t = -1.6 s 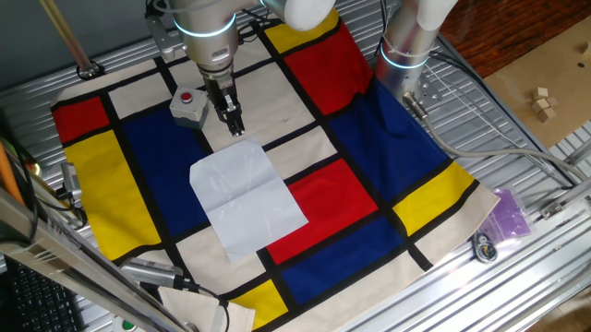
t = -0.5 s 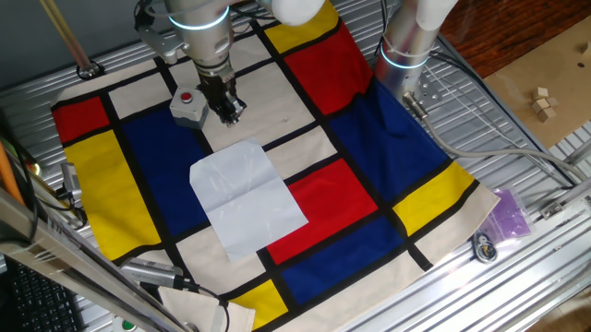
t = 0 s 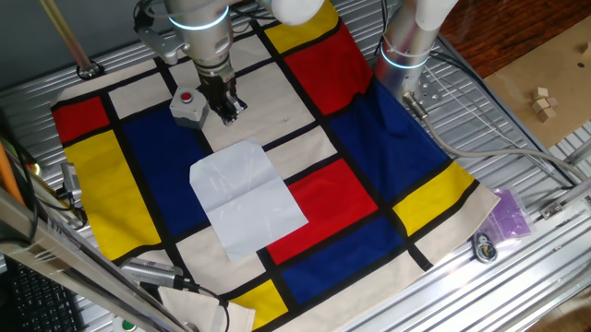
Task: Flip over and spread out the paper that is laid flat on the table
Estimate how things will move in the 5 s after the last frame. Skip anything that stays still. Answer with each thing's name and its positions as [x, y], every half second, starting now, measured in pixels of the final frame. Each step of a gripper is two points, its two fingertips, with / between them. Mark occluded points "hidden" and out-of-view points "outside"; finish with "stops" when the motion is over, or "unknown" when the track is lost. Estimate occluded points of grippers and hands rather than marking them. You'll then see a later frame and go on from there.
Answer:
black two-finger gripper: [228, 124]/[244, 110] [211, 138]/[224, 124] [194, 152]/[205, 138] [193, 158]/[205, 144] [195, 161]/[205, 149] [196, 163]/[206, 151] [198, 163]/[207, 153] [197, 165]/[206, 155] [197, 166]/[205, 157] [197, 168]/[204, 160] [198, 172]/[203, 165]

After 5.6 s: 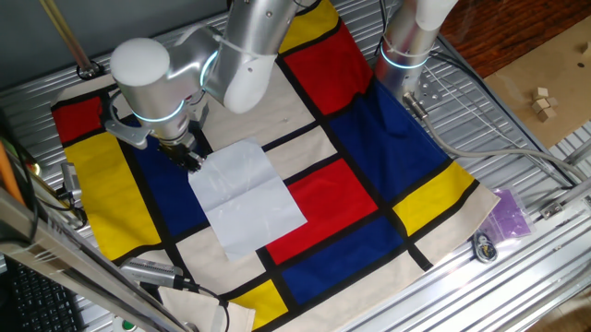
white paper sheet: [246, 197] [242, 196] [236, 186] [230, 174] [226, 159] [220, 137] [214, 117] [214, 113] stops
black two-finger gripper: [198, 170]/[202, 165] [199, 163]/[203, 158] [196, 148]/[201, 142] [196, 133]/[201, 127] [196, 117]/[200, 111] [191, 97]/[194, 90] [186, 80]/[188, 74] [185, 85]/[187, 80] [185, 93]/[187, 88] stops

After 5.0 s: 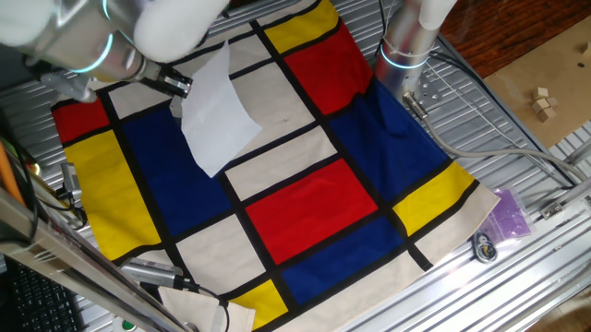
white paper sheet: [216, 113] [218, 106] [221, 99] stops
black two-finger gripper: [187, 91]/[190, 86] [193, 89]/[196, 84] [201, 87]/[203, 82] [204, 86]/[206, 81] [197, 93]/[199, 87] [193, 96]/[196, 91] [194, 94]/[197, 88] [196, 90]/[199, 84] [199, 87]/[201, 80] [198, 82]/[200, 75] [197, 77]/[200, 70]

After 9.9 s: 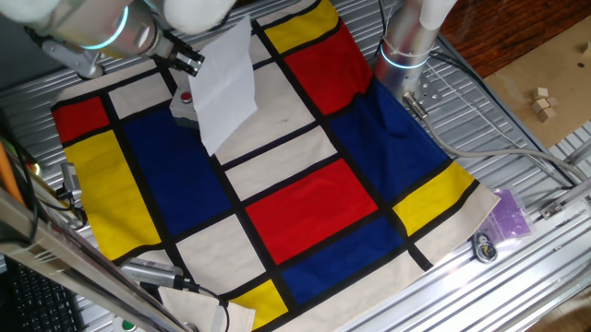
white paper sheet: [223, 88] [224, 92] [229, 101] [231, 103] [231, 101] [230, 100] [231, 104] [231, 109] stops
black two-finger gripper: [198, 68]/[201, 62] [193, 80]/[198, 72] [187, 93]/[196, 81] [186, 99]/[196, 84] [185, 99]/[197, 85] [185, 102]/[197, 89] [186, 111]/[198, 97] [185, 115]/[198, 101] [184, 115]/[196, 100] [181, 113]/[195, 95] [180, 113]/[196, 96]

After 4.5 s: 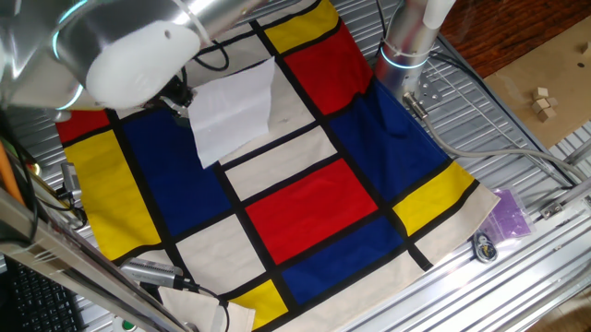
black two-finger gripper: [181, 113]/[195, 95] [180, 113]/[196, 96] [178, 113]/[196, 96] [177, 112]/[196, 96] [176, 111]/[196, 96] [177, 110]/[196, 96] [177, 109]/[197, 96] [179, 107]/[198, 95] [183, 104]/[200, 95] stops

